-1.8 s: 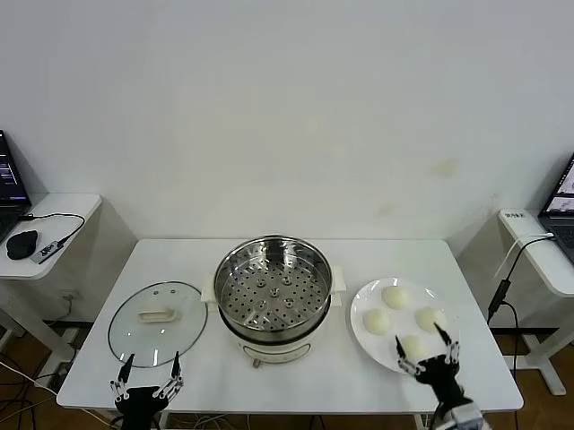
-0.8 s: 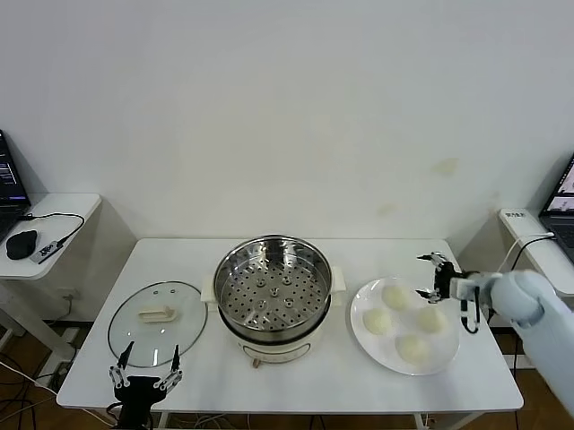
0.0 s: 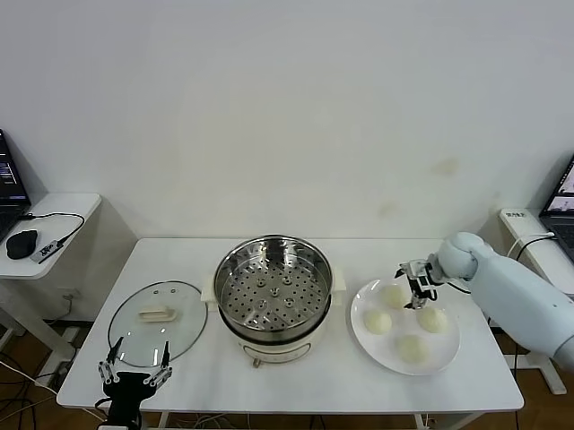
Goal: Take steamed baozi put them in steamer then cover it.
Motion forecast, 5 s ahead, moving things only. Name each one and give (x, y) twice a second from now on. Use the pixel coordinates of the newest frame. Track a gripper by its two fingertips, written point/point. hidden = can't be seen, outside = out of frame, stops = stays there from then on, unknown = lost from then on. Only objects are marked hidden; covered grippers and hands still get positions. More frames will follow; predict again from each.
white baozi: (396, 297) (396, 297) (396, 296) (404, 273) (355, 237) (305, 228) (274, 253) (272, 263) stops
robot's left gripper: (124, 336)/(169, 340) (121, 335)/(167, 339) (121, 335)/(166, 339) (123, 330)/(168, 334) (119, 327)/(164, 330) (110, 336)/(154, 332) (102, 335)/(147, 330) (101, 333)/(147, 328) (101, 332)/(147, 327) (103, 327)/(149, 323) (105, 322)/(151, 321)
robot's right gripper: (397, 281)/(405, 309) (396, 287)/(402, 310) (398, 285)/(405, 306) (400, 255)/(406, 277) (354, 206)/(362, 231) (286, 219)/(300, 242) (264, 252)/(285, 267) (262, 259)/(284, 270) (259, 251)/(288, 266) (289, 233)/(315, 259) (366, 256)/(382, 288)

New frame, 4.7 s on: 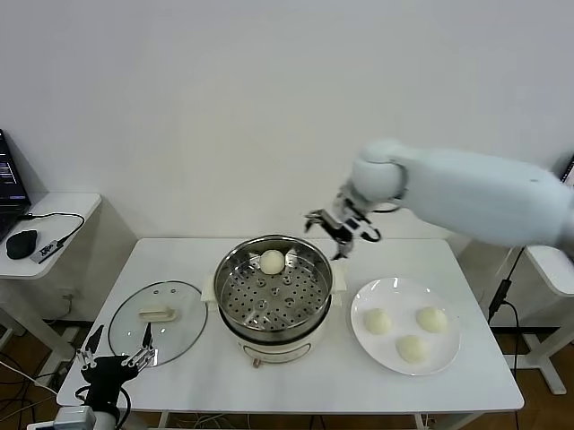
white baozi: (377, 321) (377, 321) (377, 321) (377, 321) (376, 319) (371, 307) (343, 275) (316, 244) (260, 263) (243, 283) (239, 288)
robot's left gripper: (103, 323)/(150, 321) (106, 321)/(152, 319) (101, 324)/(148, 322) (95, 326)/(142, 324) (96, 327)/(143, 325) (98, 324)/(145, 322) (100, 318)/(147, 317) (100, 312)/(146, 311) (98, 310)/(145, 309) stops
robot's right gripper: (324, 236)/(345, 265) (379, 274)/(392, 307) (389, 306)/(399, 338) (375, 304)/(383, 335) (373, 308)/(380, 333) (379, 296)/(386, 318) (368, 248)/(375, 272) (307, 233)/(312, 259) (258, 256)/(260, 281) (245, 271)/(245, 297) (255, 259)/(258, 291)

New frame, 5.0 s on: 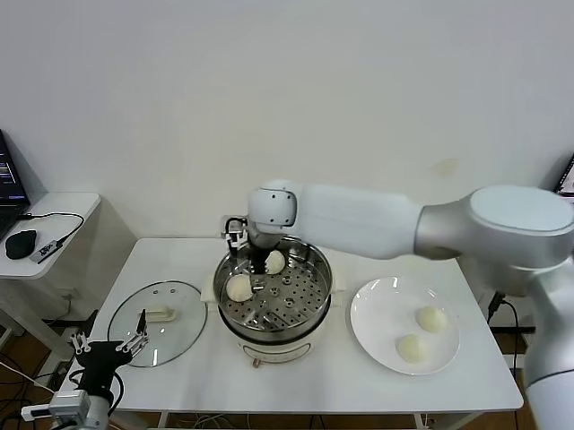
white baozi: (411, 348) (411, 348) (411, 348) (411, 348) (411, 348) (412, 346) (413, 344) (412, 325) (378, 262) (314, 258) (290, 274)
robot's left gripper: (97, 308)/(145, 307) (102, 309)/(150, 308) (104, 316)/(150, 316) (103, 320)/(149, 319) (103, 322)/(149, 321) (102, 322)/(148, 321) (100, 323)/(146, 321) (101, 319)/(147, 318) (102, 316)/(149, 316) (97, 317)/(144, 316) (96, 317)/(143, 315)
robot's right gripper: (255, 259)/(258, 291) (313, 245)/(327, 277) (378, 272)/(393, 305) (404, 311)/(419, 344) (414, 331)/(429, 365) (411, 334)/(425, 367) (409, 337)/(418, 362) (410, 313)/(418, 338) (375, 244)/(384, 270) (304, 246)/(317, 270) (270, 283)/(291, 301)

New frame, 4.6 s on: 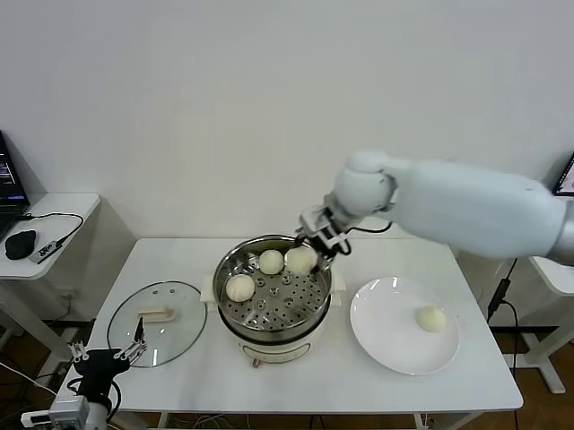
white baozi: (300, 260) (288, 277) (275, 295) (263, 313) stops
white baozi: (431, 319) (431, 319) (431, 319) (431, 319) (431, 319) (431, 319) (431, 319) (431, 319) (431, 318) (430, 308) (406, 278)
robot's right gripper: (293, 255)/(308, 279) (266, 287)/(288, 304) (254, 303)/(279, 316) (252, 299)/(285, 316) (286, 256)/(314, 282) (372, 255)/(386, 288) (422, 289)/(432, 321) (430, 300)/(438, 331) (426, 307)/(432, 332) (430, 308)/(435, 328) (406, 261)/(411, 283)

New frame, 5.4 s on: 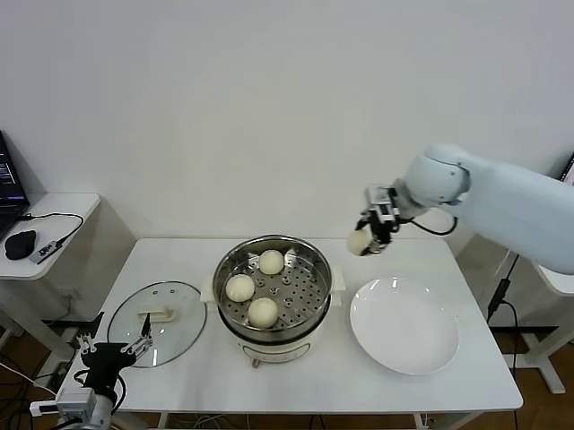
white baozi: (361, 242) (304, 260) (301, 281) (302, 284) stops
robot's left gripper: (104, 310)/(150, 311) (101, 311)/(147, 311) (98, 312)/(145, 312) (100, 311)/(146, 311) (100, 310)/(146, 310) (104, 313)/(149, 312) (110, 314)/(154, 319) (123, 310)/(152, 329) (135, 305)/(150, 328) (143, 294)/(154, 317) (149, 284)/(159, 307)
robot's right gripper: (354, 234)/(358, 258) (303, 253)/(305, 276) (301, 273)/(303, 295) (300, 268)/(302, 301) (293, 252)/(292, 287) (305, 224)/(286, 256) (376, 241)/(344, 257) (442, 292)/(405, 297) (461, 322)/(422, 322) (463, 335)/(424, 336) (460, 340)/(421, 341)

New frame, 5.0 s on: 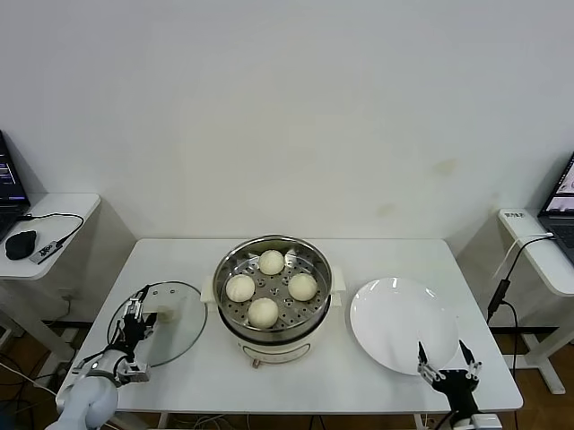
glass lid with cream handle: (158, 323) (158, 323) (152, 322) (141, 313) (119, 295) (166, 285) (213, 276) (259, 277) (274, 282) stops
robot's left gripper: (149, 284)/(159, 307) (148, 282)/(155, 300) (151, 288)/(153, 293) (132, 281)/(134, 283) (109, 257)/(111, 259) (159, 236)/(160, 239) (211, 236)/(212, 239) (254, 236)/(255, 239) (271, 244)/(271, 246) stops
robot's right gripper: (460, 340)/(421, 341) (454, 342)/(417, 343) (453, 341)/(415, 342) (446, 338)/(409, 341) (438, 335)/(401, 340) (432, 337)/(395, 344) (426, 337)/(390, 345) (429, 340)/(393, 348) (428, 342)/(392, 350) (425, 343)/(389, 352) (422, 343)/(387, 352)

